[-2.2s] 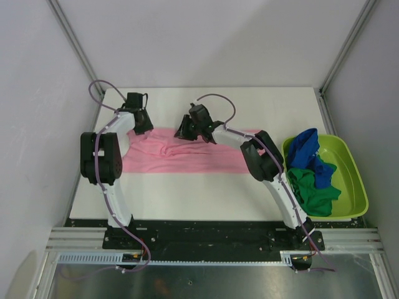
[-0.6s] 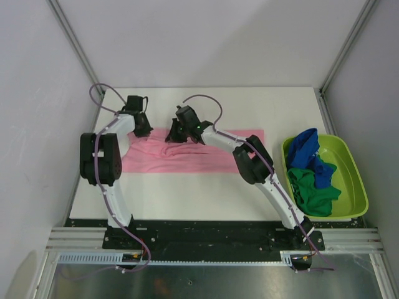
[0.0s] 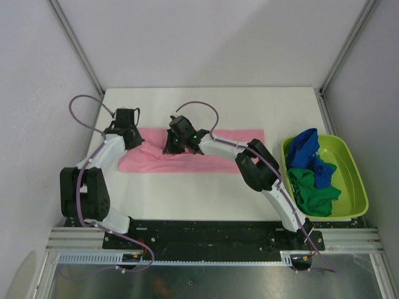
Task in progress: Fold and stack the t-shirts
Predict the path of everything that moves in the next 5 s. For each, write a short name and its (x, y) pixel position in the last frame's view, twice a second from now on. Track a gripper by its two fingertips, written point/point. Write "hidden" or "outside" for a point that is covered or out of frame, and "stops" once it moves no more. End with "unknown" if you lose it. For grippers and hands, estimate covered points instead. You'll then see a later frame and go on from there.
robot's left gripper: (137, 144)/(137, 144) (136, 154)/(140, 151) (136, 163)/(142, 159) (139, 161)/(141, 160) (139, 170)/(139, 170) (138, 171)/(138, 171) (139, 174)/(139, 174) stops
robot's right gripper: (165, 153)/(165, 153) (160, 166)/(160, 166) (160, 158)/(165, 158) (157, 150)/(162, 149) (158, 155)/(163, 153) (153, 154)/(159, 152) (153, 159)/(160, 156) (153, 160)/(160, 157) (162, 158)/(165, 157) (167, 158)/(173, 156) (165, 156)/(169, 154)

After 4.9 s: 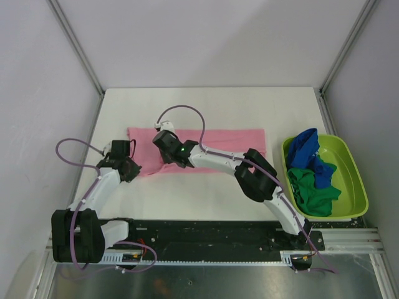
robot's left gripper: (136, 174)/(136, 174) (136, 174)/(136, 174) (136, 174)/(136, 174) (136, 174)/(136, 174) (135, 174)/(135, 174) (132, 166)/(132, 166) (134, 152)/(134, 152) (135, 142)/(137, 141) (132, 149)/(135, 146) (136, 159)/(137, 158) (131, 162)/(131, 161)
robot's right gripper: (166, 157)/(170, 155) (158, 154)/(164, 152) (154, 158)/(160, 155) (157, 159)/(160, 157) (165, 158)/(165, 158) (173, 159)/(173, 159) (175, 156)/(175, 156) (177, 143)/(184, 143) (177, 153)/(184, 152) (174, 150)/(181, 150) (172, 155)/(178, 154)

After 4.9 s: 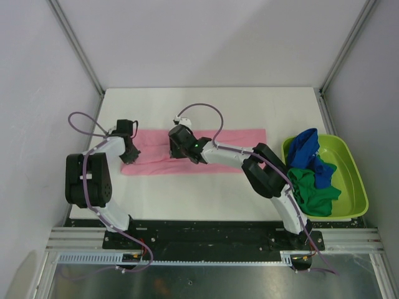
pink t-shirt: (195, 152) (195, 152) (195, 152) (195, 152) (195, 152) (193, 151) (191, 150) (190, 146) stops
robot's left gripper: (131, 162)/(132, 161) (130, 162)/(131, 161) (129, 161)/(130, 161) (131, 148)/(132, 147) (146, 159)/(148, 158) (143, 160)/(144, 159) (139, 151)/(140, 151) (140, 141)/(141, 140) (141, 133)/(143, 132) (134, 143)/(137, 137) (142, 133)/(146, 124)
robot's right gripper: (171, 153)/(178, 152) (175, 155)/(176, 155) (176, 158)/(179, 157) (183, 148)/(189, 147) (201, 144)/(205, 144) (210, 150)/(213, 150) (234, 141)/(237, 142) (243, 161)/(246, 161) (244, 150)/(247, 151) (240, 150)/(247, 150) (239, 156)/(247, 155)

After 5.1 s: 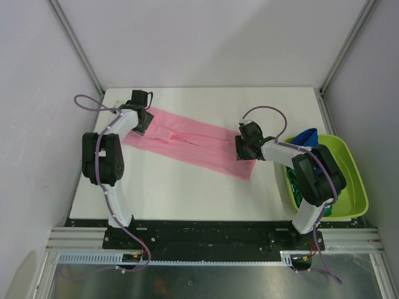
pink t-shirt: (190, 143) (190, 144) (187, 148) (178, 146) (181, 148) (183, 150) (185, 152) stops
robot's left gripper: (143, 132)/(148, 123) (146, 127)/(151, 119) (148, 121)/(153, 117) (162, 111)/(168, 108) (177, 109)/(184, 107) (177, 107)/(188, 103) (169, 107)/(181, 102) (160, 128)/(165, 127) (160, 133)/(166, 131) (157, 124)/(164, 123) (153, 117)/(159, 116)
robot's right gripper: (238, 157)/(246, 156) (238, 156)/(245, 156) (218, 168)/(225, 168) (193, 181)/(200, 180) (178, 183)/(185, 183) (184, 192)/(195, 190) (202, 186)/(213, 185) (214, 198)/(220, 197) (217, 198)/(223, 197) (219, 189)/(226, 188) (220, 189)/(227, 188)

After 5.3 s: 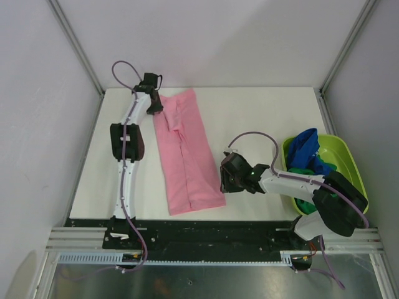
robot's left gripper: (154, 114)/(158, 113) (151, 109)/(153, 108) (148, 124)/(155, 120) (156, 185)/(160, 183) (164, 205)/(169, 202) (165, 212)/(170, 209) (166, 213)/(172, 210) (169, 211)/(174, 208) (170, 214)/(173, 212) (172, 213)/(172, 213) (172, 204)/(172, 204)
robot's right gripper: (221, 189)/(228, 188) (219, 185)/(226, 184) (222, 182)/(229, 181) (224, 196)/(231, 195) (222, 201)/(229, 200) (220, 202)/(227, 201) (220, 203)/(224, 203) (221, 203)/(223, 203) (221, 203)/(223, 203) (221, 206)/(221, 206) (215, 194)/(215, 194)

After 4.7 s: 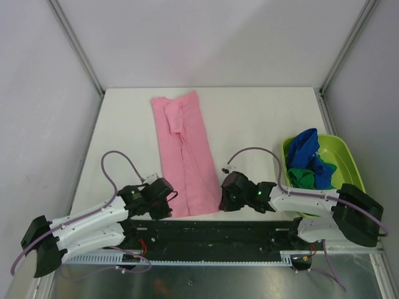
pink t-shirt: (186, 156) (184, 145) (183, 139) (183, 134) (183, 132) stops
robot's left gripper: (170, 214)/(170, 214) (171, 192)/(171, 192) (168, 165)/(168, 165) (167, 148)/(167, 148) (165, 141)/(165, 141) (164, 134)/(164, 134) (160, 135)/(164, 132) (160, 133)/(162, 132) (173, 140)/(173, 140) (164, 132)/(164, 132) (162, 133)/(162, 133)
robot's right gripper: (220, 208)/(220, 208) (210, 182)/(210, 182) (203, 156)/(203, 156) (199, 137)/(199, 137) (199, 130)/(199, 130) (200, 126)/(200, 126) (200, 125)/(202, 126) (200, 125)/(203, 125) (191, 131)/(192, 131) (193, 128)/(194, 128) (201, 125)/(202, 125)

